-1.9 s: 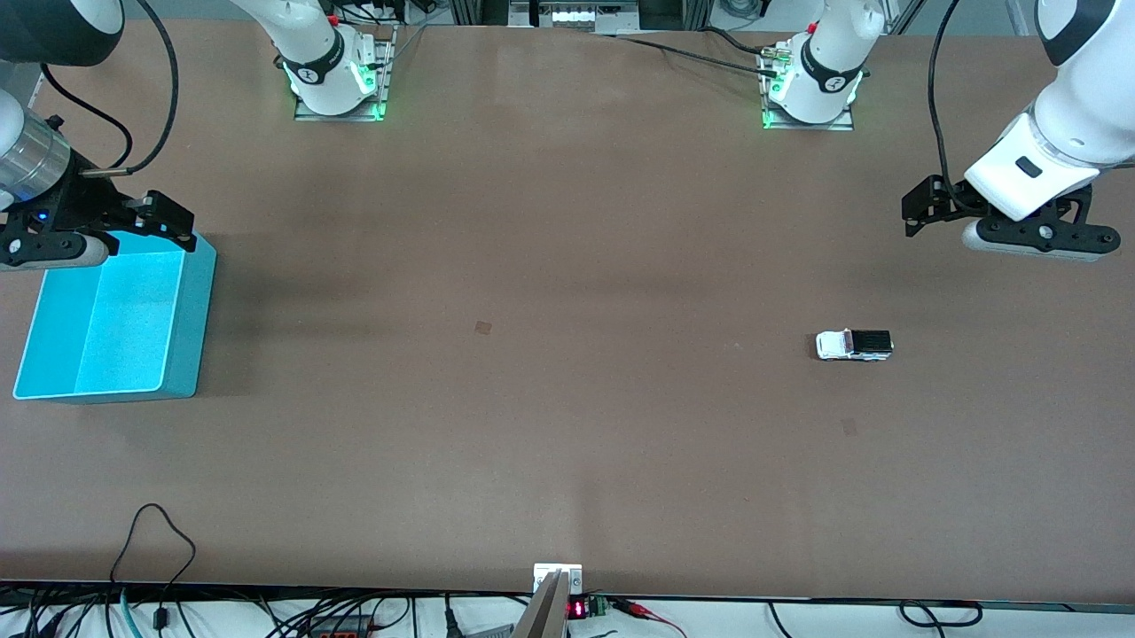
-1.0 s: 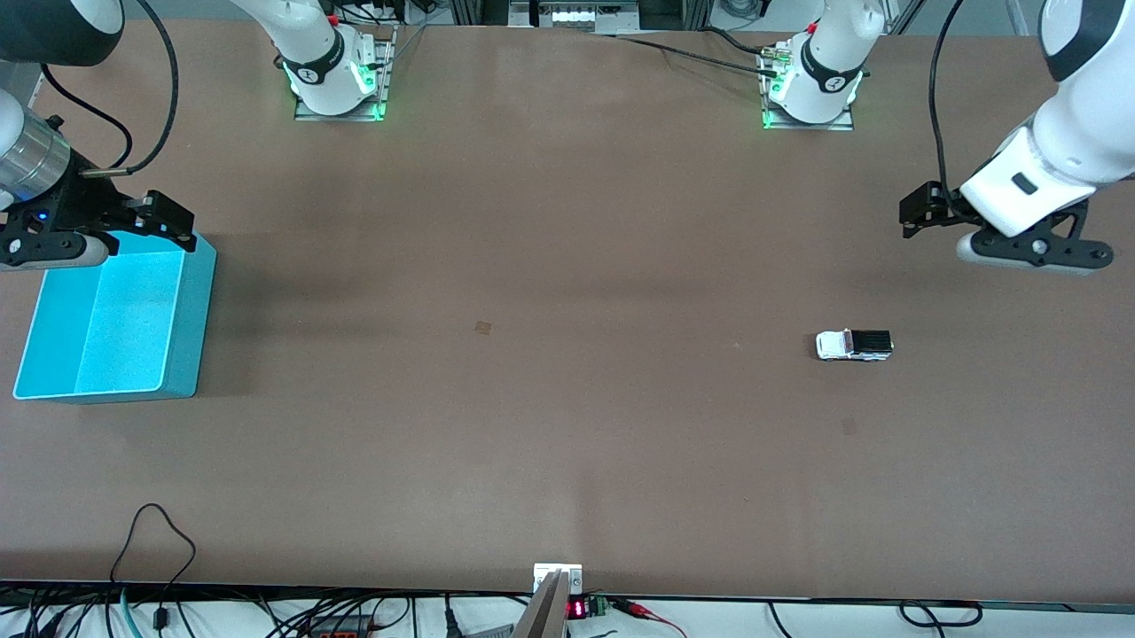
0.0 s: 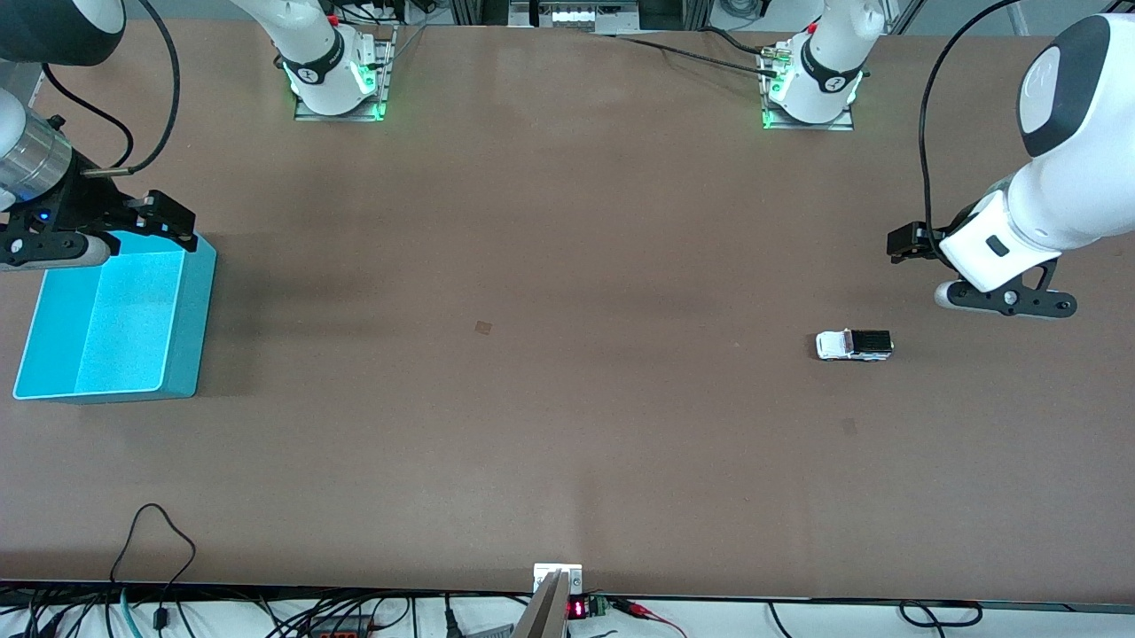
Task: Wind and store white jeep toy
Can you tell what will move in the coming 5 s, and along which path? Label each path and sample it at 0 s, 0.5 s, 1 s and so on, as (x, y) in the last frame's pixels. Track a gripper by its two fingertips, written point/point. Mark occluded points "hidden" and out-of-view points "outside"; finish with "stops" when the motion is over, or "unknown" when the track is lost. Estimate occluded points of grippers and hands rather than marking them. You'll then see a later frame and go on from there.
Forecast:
white jeep toy: (855, 346) (855, 346) (855, 346) (855, 346) (855, 346) (855, 346) (855, 346) (855, 346) (860, 345) (870, 344) (913, 340)
robot's left gripper: (897, 256)/(964, 263) (897, 245)/(961, 265) (901, 238)/(950, 279) (906, 242)/(939, 291) (898, 266)/(914, 318) (876, 302)/(885, 350) (865, 313)/(872, 358) (857, 324)/(862, 361) (856, 333)/(858, 356) (861, 333)/(863, 356) (916, 331)/(918, 354)

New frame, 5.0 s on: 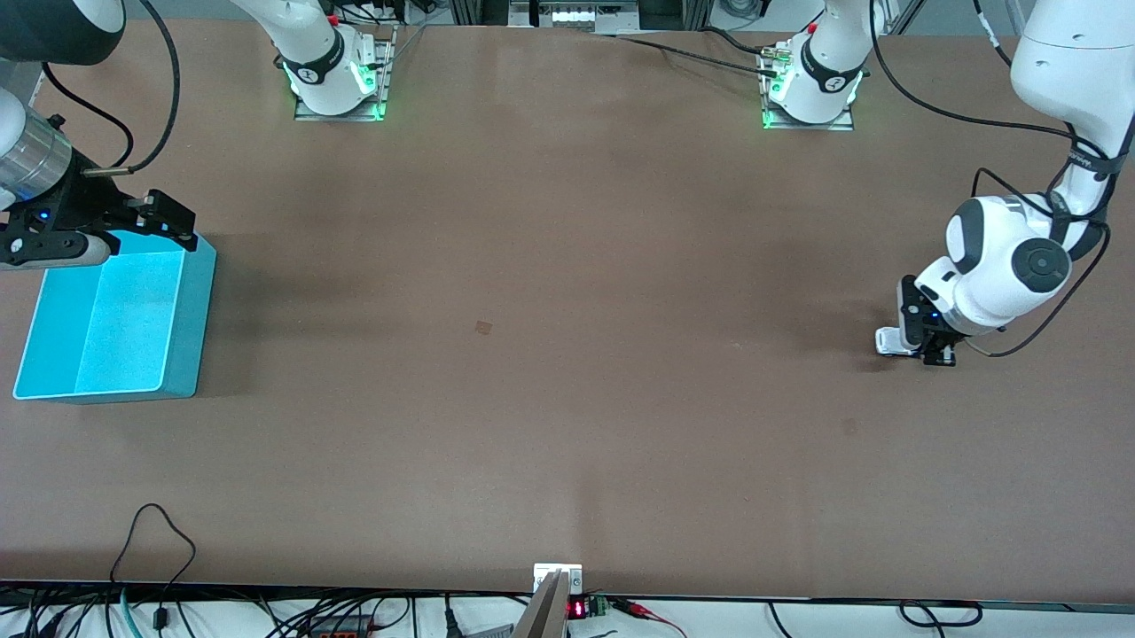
white jeep toy: (913, 340) (939, 339) (932, 338) (900, 336) (836, 331) (759, 326) (676, 321) (596, 316) (524, 311) (482, 308) (461, 307)
robot's left gripper: (916, 331)/(918, 354) (944, 327)/(947, 351) (946, 318)/(949, 358) (958, 303)/(963, 351) (933, 277)/(946, 330) (925, 263)/(958, 313) (948, 239)/(1001, 281) (935, 214)/(1005, 231) (922, 244)/(988, 248) (918, 243)/(985, 250) (924, 230)/(991, 237)

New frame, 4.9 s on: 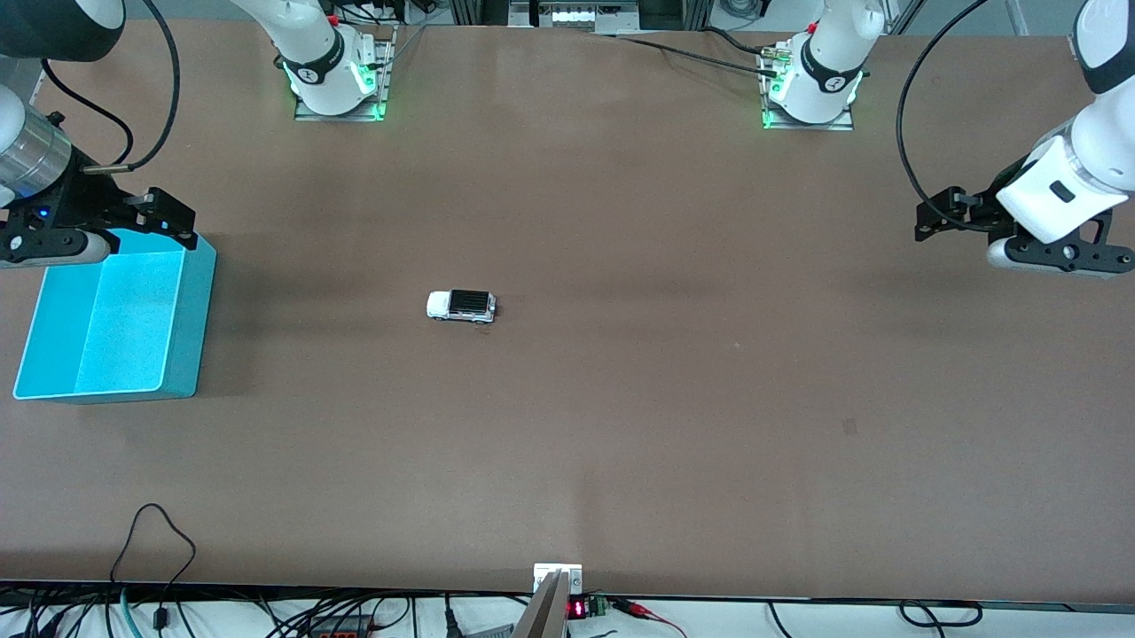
white jeep toy: (461, 307) (461, 307) (461, 307) (461, 307) (461, 307) (461, 307) (461, 307) (431, 317) (395, 330) (360, 342) (304, 338)
robot's left gripper: (920, 234)/(987, 242) (941, 219)/(1012, 227) (948, 219)/(1020, 227) (940, 218)/(1012, 227) (932, 213)/(1004, 220) stops
robot's right gripper: (121, 247)/(191, 243) (125, 256)/(194, 248) (226, 299)/(279, 264) (376, 327)/(406, 282) (414, 327)/(432, 282) (451, 326)/(464, 283) (456, 327)/(467, 285) (461, 318)/(466, 295) (445, 324)/(451, 301) (357, 351)/(372, 327) (288, 340)/(312, 322)

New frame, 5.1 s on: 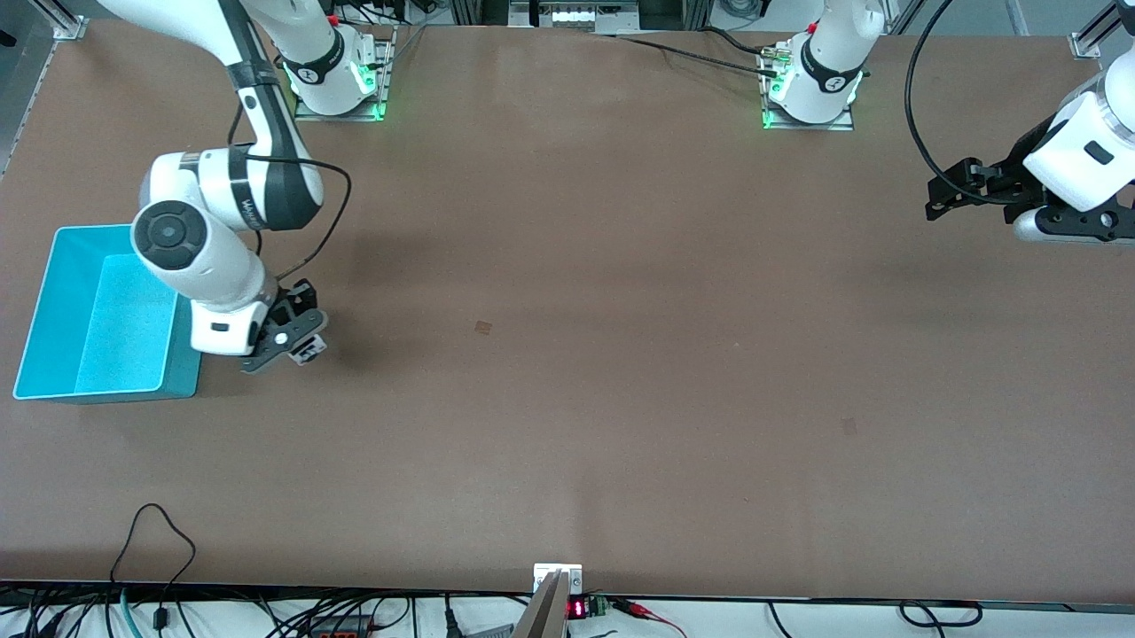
white jeep toy: (296, 337) (193, 324) (117, 305) (108, 294) (131, 294) stops
robot's right gripper: (277, 338)/(302, 321) (178, 327)/(209, 318) (100, 305)/(133, 303) (93, 296)/(124, 296) (117, 296)/(144, 294) (123, 293)/(148, 291) (110, 300)/(151, 296) (86, 330)/(140, 317) (79, 334)/(134, 318) (108, 303)/(167, 297) (132, 254)/(197, 254)

